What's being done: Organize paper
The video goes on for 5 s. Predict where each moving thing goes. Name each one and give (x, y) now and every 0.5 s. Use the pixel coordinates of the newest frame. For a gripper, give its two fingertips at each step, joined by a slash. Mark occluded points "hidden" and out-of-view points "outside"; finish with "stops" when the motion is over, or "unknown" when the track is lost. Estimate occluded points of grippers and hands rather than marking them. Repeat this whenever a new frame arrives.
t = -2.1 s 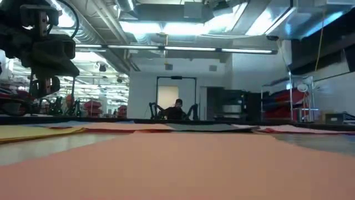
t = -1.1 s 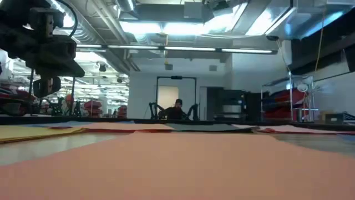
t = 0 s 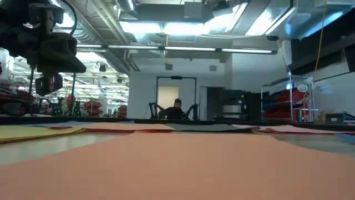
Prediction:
blue paper sheet: (347, 138) (347, 138) (348, 138) (348, 138) (331, 141) (326, 141) stops
left gripper: (86, 69)/(83, 71) (86, 69)/(83, 70) (86, 69)/(83, 70) (86, 69)/(83, 71) (86, 69)/(83, 71) (86, 69)/(83, 71) (87, 63)/(85, 64) (87, 53)/(84, 54) (80, 56)/(77, 57) (76, 68)/(74, 68) (76, 69)/(74, 69)
right gripper: outside outside outside outside outside outside outside outside (223, 78)/(225, 77) (164, 105)/(167, 104) (166, 123)/(169, 122)

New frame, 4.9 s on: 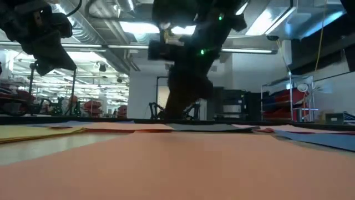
orange paper sheet: (125, 126) (125, 126) (125, 126) (124, 126) (123, 125) (123, 125) (123, 125) (123, 125) (121, 122) (126, 113) (149, 103)
left gripper: (76, 69)/(74, 69) (75, 69)/(73, 69) (75, 69)/(73, 69) (75, 69)/(73, 69) (75, 69)/(73, 69) (75, 70)/(73, 70) (75, 70)/(73, 70) (74, 71)/(72, 71) (73, 71)/(71, 71) (78, 66)/(76, 67) (83, 59)/(80, 60)
right gripper: (166, 121)/(169, 121) (165, 130)/(169, 128) (166, 129)/(169, 128) (163, 130)/(166, 129) (161, 131)/(164, 129) (160, 127)/(164, 126) (159, 123)/(164, 123) (160, 128)/(164, 127) (161, 122)/(164, 122) (174, 104)/(175, 102) (220, 78)/(221, 78)

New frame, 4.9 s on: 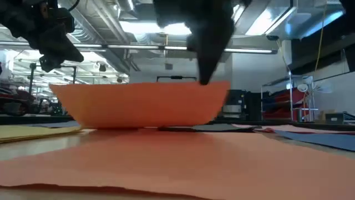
orange paper sheet: (141, 106) (177, 95) (184, 82) (185, 81) (186, 99) (186, 146) (186, 153) (186, 153) (186, 153) stops
left gripper: (83, 59)/(80, 60) (83, 59)/(80, 60) (81, 61)/(78, 62) (77, 62)/(75, 62) (74, 62)/(72, 63) (79, 66)/(77, 67) (97, 48)/(94, 49) (105, 43)/(102, 43) (103, 52)/(100, 53) stops
right gripper: (204, 84)/(205, 83) (286, 54)/(285, 57) (320, 25)/(317, 29) (335, 23)/(332, 28) (347, 21)/(344, 27) (230, 69)/(234, 68) (189, 97)/(194, 95) (166, 123)/(170, 121) (169, 130)/(172, 128) (167, 132)/(170, 129) (163, 132)/(167, 129)

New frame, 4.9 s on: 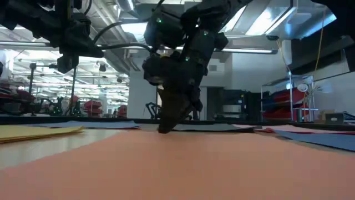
orange paper sheet: (187, 157) (180, 150) (186, 155) (188, 157) (186, 156) stops
left gripper: (103, 55)/(100, 56) (103, 55)/(100, 56) (103, 56)/(100, 56) (102, 57)/(99, 58) (100, 59)/(97, 60) (99, 61)/(96, 62) (98, 61)/(96, 62) (100, 58)/(97, 58) (101, 56)/(98, 57) (99, 62)/(96, 63) (98, 63)/(95, 64)
right gripper: (163, 133)/(166, 131) (165, 127)/(169, 125) (165, 113)/(170, 112) (169, 116)/(174, 114) (175, 129)/(179, 128) (181, 142)/(185, 141) (156, 109)/(159, 107) (140, 95)/(151, 90) (143, 121)/(168, 114) (139, 128)/(164, 126) (135, 127)/(161, 123)

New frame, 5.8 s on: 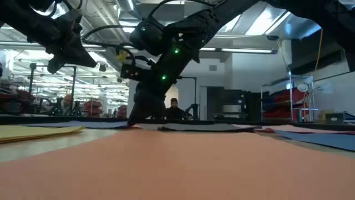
blue paper sheet: (83, 124) (83, 124) (82, 124) (96, 120) (152, 103) (209, 86) (266, 77) (299, 108) (332, 139) stops
left gripper: (96, 65)/(93, 66) (96, 66)/(93, 66) (94, 67)/(92, 68) (95, 66)/(93, 66) (100, 58)/(98, 58) (104, 51)/(101, 52) stops
right gripper: (129, 126)/(157, 119) (127, 128)/(155, 124) (125, 128)/(155, 129) (139, 119)/(167, 119) (187, 75)/(201, 74) (225, 40)/(228, 39) outside outside outside outside outside

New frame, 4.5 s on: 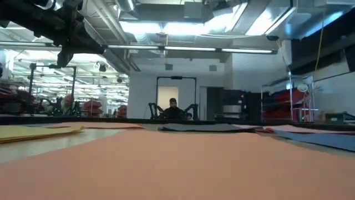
right gripper: outside outside outside outside (349, 82)/(354, 81) outside outside outside (353, 133)/(354, 132) (354, 132)/(354, 131) outside

